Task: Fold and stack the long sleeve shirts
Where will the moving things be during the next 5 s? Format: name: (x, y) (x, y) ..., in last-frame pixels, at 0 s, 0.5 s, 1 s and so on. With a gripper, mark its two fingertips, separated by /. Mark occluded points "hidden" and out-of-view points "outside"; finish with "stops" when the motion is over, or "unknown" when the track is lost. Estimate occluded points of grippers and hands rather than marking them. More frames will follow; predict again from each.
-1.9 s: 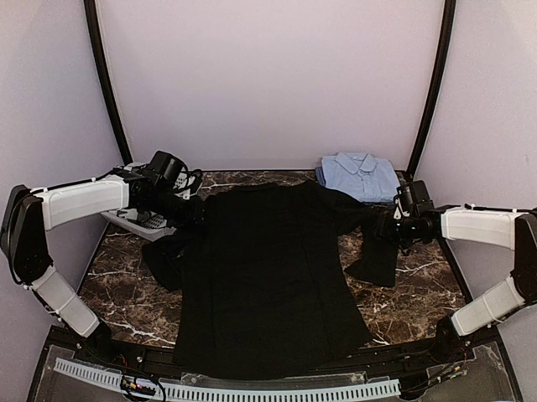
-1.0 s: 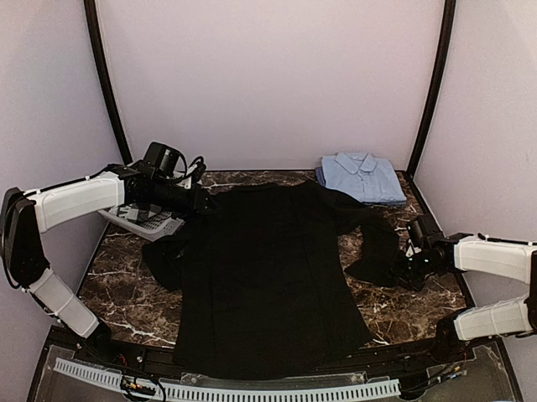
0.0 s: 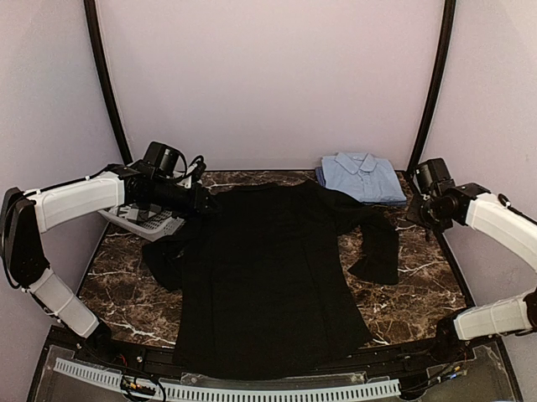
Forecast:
robot's left gripper: (213, 212)/(221, 210) (213, 213)/(220, 210) (213, 213)/(221, 210) (213, 213)/(221, 210) (213, 213)/(221, 210) (213, 210)/(221, 207) (214, 209)/(222, 206) (214, 214)/(222, 210) (223, 220)/(233, 217) (253, 269)/(267, 272) (232, 241)/(248, 242)
robot's right gripper: (420, 216)/(420, 216) (399, 247)/(415, 252) (382, 268)/(402, 274) (378, 266)/(381, 267) (410, 248)/(411, 248) (426, 176)/(426, 176) (319, 185)/(319, 185) (267, 264)/(267, 264) (287, 252)/(304, 241) (301, 258)/(315, 254) (248, 274)/(259, 270)

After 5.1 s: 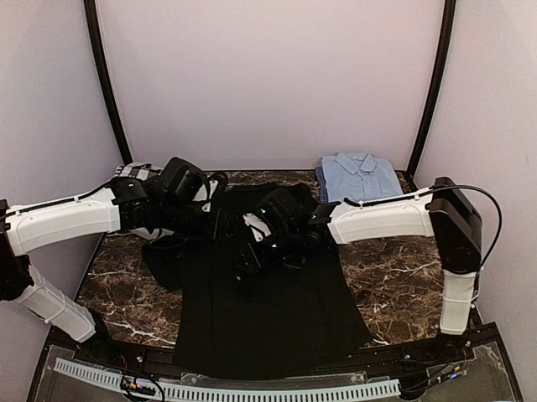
robot's left gripper: (223, 234)/(239, 234) (218, 239)/(232, 240) (219, 259)/(234, 264) (224, 269)/(237, 288) (222, 266)/(226, 292) (229, 261)/(230, 286) (236, 275)/(236, 284) (261, 245)/(262, 247) (226, 171)/(227, 171) (223, 210)/(224, 209) (191, 200)/(191, 199)
robot's right gripper: (235, 267)/(246, 263) (230, 251)/(242, 249) (256, 237)/(270, 234) (282, 239)/(299, 235) (301, 238)/(318, 234) (305, 243)/(322, 239) (309, 243)/(326, 240) (326, 227)/(343, 226) (335, 239)/(352, 239) (337, 258)/(354, 259) (343, 296)/(358, 296)

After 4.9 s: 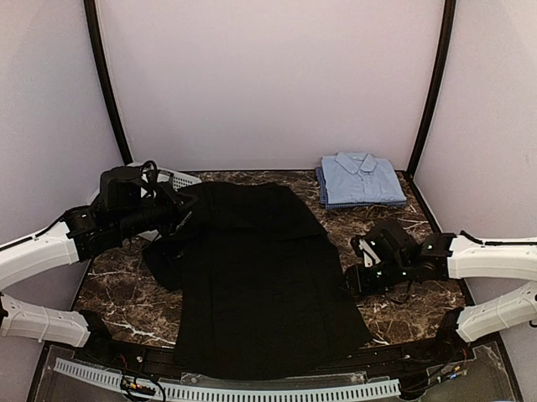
black long sleeve shirt: (255, 281) (256, 282) (256, 282) (256, 282) (254, 281) (253, 277) (253, 277) (253, 277) (252, 277) (250, 277) (245, 275)
robot's left gripper: (196, 200)/(196, 199) (187, 197)/(187, 197) (183, 188)/(184, 187) (183, 184)/(184, 183) (194, 154)/(195, 153) (193, 128)/(194, 128) (178, 130)/(179, 130) (177, 133)/(178, 132) (177, 133)/(178, 132) (178, 133)/(179, 133) (172, 130)/(173, 130)
robot's right gripper: (338, 288)/(354, 288) (358, 312)/(369, 312) (367, 334)/(375, 334) (366, 335)/(373, 335) (364, 322)/(364, 322) (330, 309)/(330, 309) (331, 314)/(336, 313) (362, 327)/(370, 326) (366, 330)/(368, 330) (353, 316)/(353, 316) (315, 317)/(315, 317)

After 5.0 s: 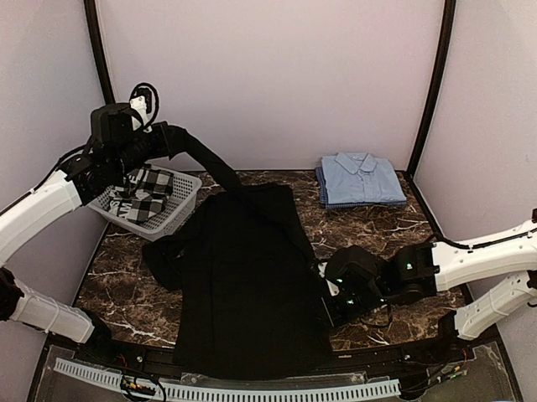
robot's left gripper: (171, 130)/(172, 129) (156, 122)/(157, 121) (174, 137)/(175, 137) (207, 184)/(207, 184) (253, 239)/(254, 239) (277, 273)/(280, 274) (272, 261)/(284, 265) (234, 243)/(248, 242) (233, 245)/(246, 244) (228, 240)/(242, 239) (229, 239)/(243, 238)
robot's right gripper: (313, 319)/(313, 319) (300, 329)/(300, 329) (286, 328)/(299, 321) (290, 255)/(306, 253) (292, 238)/(307, 238) (302, 252)/(318, 253) (301, 263)/(317, 262) (300, 298)/(312, 294) (300, 305)/(308, 302) (303, 299)/(303, 299) (316, 314)/(316, 314)

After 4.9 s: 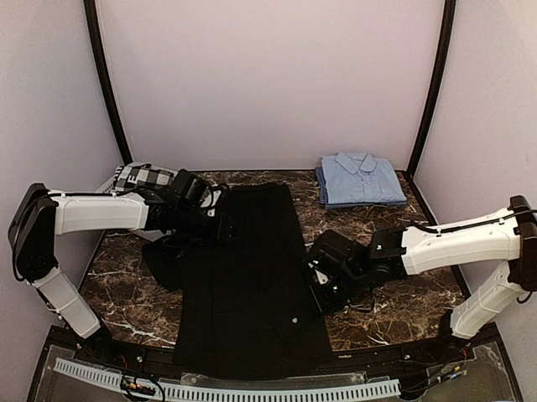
black long sleeve shirt: (243, 283) (243, 283) (243, 283) (243, 283) (243, 283) (244, 283) (251, 282) (267, 280) stops
robot's left gripper: (228, 239)/(242, 237) (233, 241)/(247, 240) (237, 238)/(250, 237) (251, 227)/(258, 226) (250, 236)/(253, 235) (245, 242)/(248, 241) (252, 245)/(255, 244) (274, 253)/(277, 252) (250, 241)/(255, 240) (204, 235)/(213, 231) (160, 252)/(171, 243)
robot's right gripper: (312, 309)/(312, 309) (320, 322)/(320, 322) (320, 331)/(324, 330) (303, 263)/(315, 261) (268, 201)/(273, 202) (264, 209)/(268, 211) (274, 204)/(278, 206) (292, 202)/(299, 206) (290, 195)/(299, 201) (290, 180)/(302, 186) (290, 190)/(304, 194)

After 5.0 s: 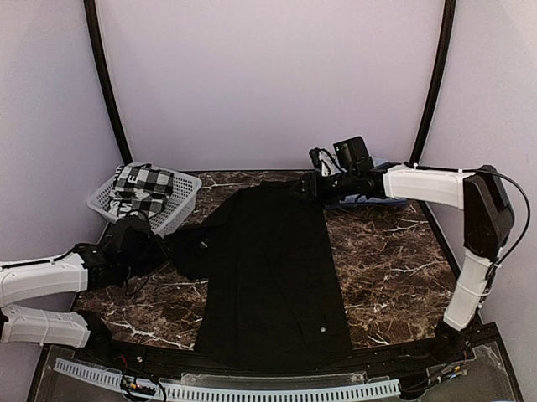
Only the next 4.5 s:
robot's left gripper: (159, 253)/(170, 245) (171, 263)/(184, 255) (182, 255)/(185, 254) (166, 218)/(167, 217) (205, 196)/(206, 196) (240, 205)/(241, 204) (243, 194)/(244, 193) (248, 184)/(248, 183) stops
robot's right gripper: (290, 193)/(303, 196) (284, 215)/(299, 216) (289, 216)/(304, 217) (291, 213)/(306, 214) (285, 216)/(302, 214) (258, 242)/(280, 230) (251, 239)/(267, 240) (255, 219)/(256, 236) (256, 216)/(251, 237) (254, 210)/(248, 231)

